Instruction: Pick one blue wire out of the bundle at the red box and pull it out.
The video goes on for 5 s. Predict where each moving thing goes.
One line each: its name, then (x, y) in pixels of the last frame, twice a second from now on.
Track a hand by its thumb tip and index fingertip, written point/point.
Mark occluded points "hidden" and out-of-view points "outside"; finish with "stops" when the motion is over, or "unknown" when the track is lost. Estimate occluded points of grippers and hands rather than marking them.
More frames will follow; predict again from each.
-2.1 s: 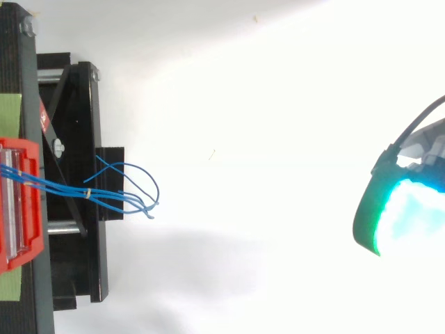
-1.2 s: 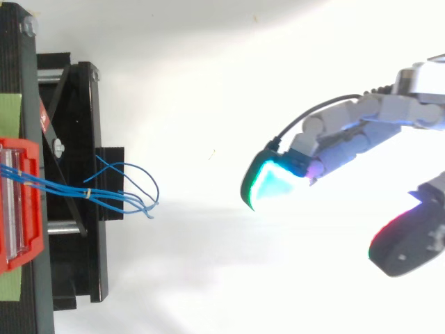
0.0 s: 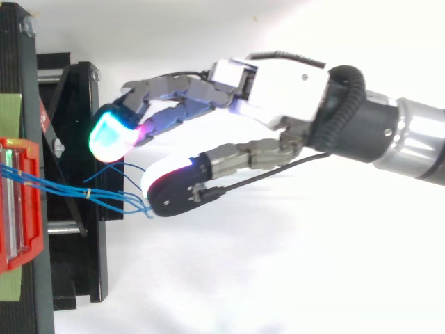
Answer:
blue wire bundle: (88, 192) (88, 192) (89, 193) (93, 186) (93, 178) (94, 182) (95, 184) (98, 194) (111, 230) (115, 219) (115, 207)
robot hand: (144, 196)/(104, 161) (120, 214)/(83, 186) (122, 262)/(91, 232) (115, 244)/(81, 215) (112, 219)/(83, 193) (109, 213)/(92, 199) (107, 207)/(99, 204) (109, 216)/(103, 217) (118, 257)/(112, 258) (123, 244)/(118, 248) (124, 230)/(119, 236)

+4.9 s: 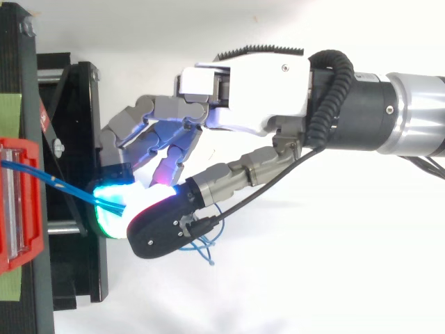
blue wire bundle: (115, 208) (115, 202) (118, 193) (118, 194) (117, 193) (117, 188) (117, 186) (120, 195) (118, 203) (115, 208) (115, 216)
robot hand: (124, 232)/(119, 238) (123, 223)/(120, 230) (123, 214)/(120, 222) (130, 221)/(122, 220) (130, 222)/(122, 218) (123, 207)/(119, 210) (120, 200)/(118, 207) (122, 207)/(120, 214) (123, 213)/(114, 217) (125, 220)/(110, 220) (131, 233)/(112, 231)

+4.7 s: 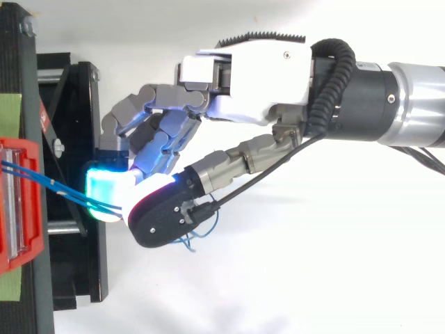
blue wire bundle: (113, 209) (117, 222) (120, 234) (122, 240) (124, 240) (126, 242) (125, 246) (126, 248) (127, 247) stops
robot hand: (126, 223)/(110, 221) (134, 239)/(114, 237) (142, 256)/(117, 253) (143, 257)/(119, 260) (140, 246)/(119, 262) (138, 249)/(120, 264) (135, 250)/(121, 269) (140, 256)/(122, 272) (145, 260)/(122, 272) (140, 244)/(121, 271) (139, 239)/(121, 270)

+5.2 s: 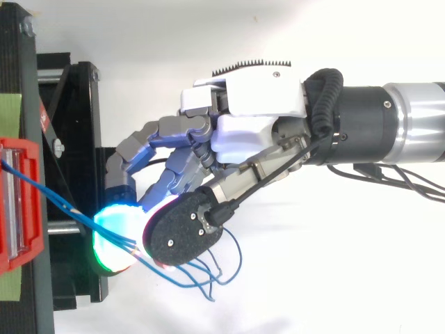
blue wire bundle: (127, 244) (127, 244) (128, 247) (131, 249) (134, 252) (130, 250) (127, 232) (123, 198) (129, 192) (134, 186) (139, 181)
robot hand: (141, 244)/(121, 270) (136, 245)/(121, 270) (138, 223)/(123, 275) (147, 252)/(127, 280) (157, 282)/(131, 285) (156, 280)/(132, 286) (154, 260)/(135, 267) (149, 228)/(129, 226) (142, 207)/(133, 218) (135, 186)/(137, 211) (131, 173)/(140, 205)

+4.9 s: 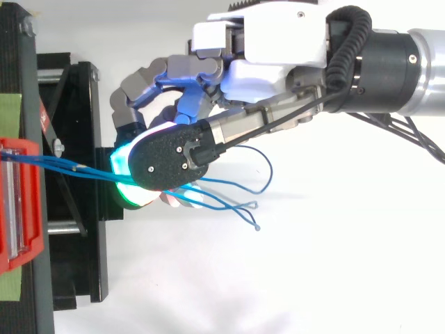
blue wire bundle: (139, 181) (138, 182) (135, 184) (133, 187) (135, 188) (134, 188) (133, 188) (132, 190) (134, 198) stops
robot hand: (129, 169)/(140, 205) (140, 188)/(141, 207) (145, 201)/(140, 209) (146, 201)/(138, 210) (153, 202)/(139, 210) (165, 209)/(139, 211) (163, 215)/(139, 210) (158, 222)/(143, 214) (171, 237)/(144, 221) (165, 233)/(145, 223) (171, 227)/(152, 221)

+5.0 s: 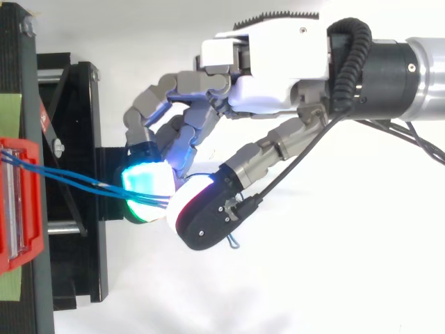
blue wire bundle: (132, 196) (131, 199) (132, 193) (132, 192) (132, 190) (132, 189) (131, 188) (130, 186) (132, 187) (134, 189) (136, 190)
robot hand: (171, 227)/(152, 221) (177, 235)/(149, 221) (176, 224)/(149, 214) (171, 217)/(151, 214) (171, 218)/(151, 212) (171, 218)/(151, 212) (169, 216)/(149, 210) (168, 214)/(147, 207) (170, 216)/(149, 209) (174, 218)/(156, 212) (177, 221)/(162, 214)

